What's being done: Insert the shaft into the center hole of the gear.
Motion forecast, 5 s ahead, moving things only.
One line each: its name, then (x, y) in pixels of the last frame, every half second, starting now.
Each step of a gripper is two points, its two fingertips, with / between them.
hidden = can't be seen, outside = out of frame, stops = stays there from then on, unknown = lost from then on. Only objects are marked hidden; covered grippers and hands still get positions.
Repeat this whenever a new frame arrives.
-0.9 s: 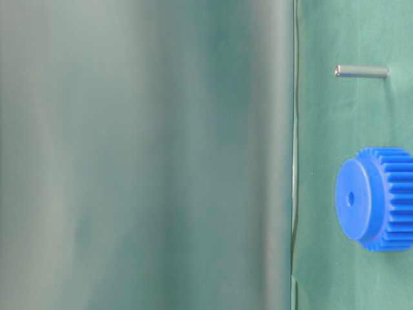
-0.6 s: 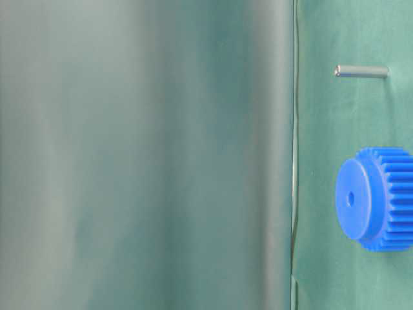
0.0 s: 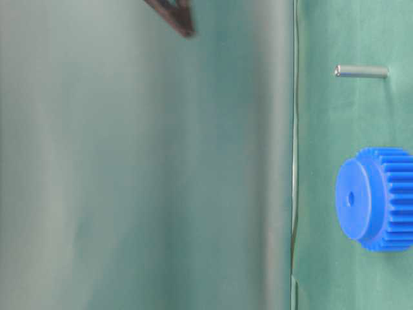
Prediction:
metal shaft: (362, 72) (362, 72) (362, 72) (361, 72) (310, 77) (282, 113) (286, 178) (310, 203) (317, 202) (304, 191) (329, 202)
black gripper: (191, 36)/(185, 31) (325, 63)/(301, 68) (348, 70)/(321, 74) (347, 78)/(338, 81) (294, 83)/(286, 86) (265, 120)/(258, 123) (269, 186)/(263, 188) (294, 214)/(288, 215) (300, 215)/(294, 216) (288, 204)/(282, 205) (313, 215)/(307, 217)

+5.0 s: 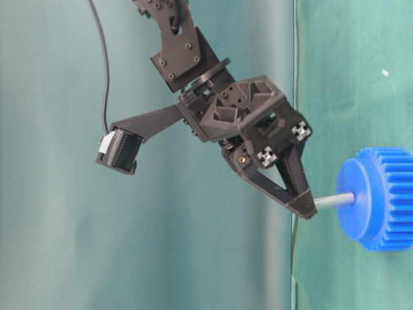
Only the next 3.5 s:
metal shaft: (329, 202) (302, 197) (309, 201) (336, 201) (363, 198) (364, 202) stops
black gripper: (314, 215)/(307, 217) (287, 209)/(280, 211) (293, 212)/(287, 213) (320, 210)/(314, 212) (350, 205)/(343, 207) (350, 210)/(344, 212) (335, 214)/(328, 216) (308, 216)/(300, 217)

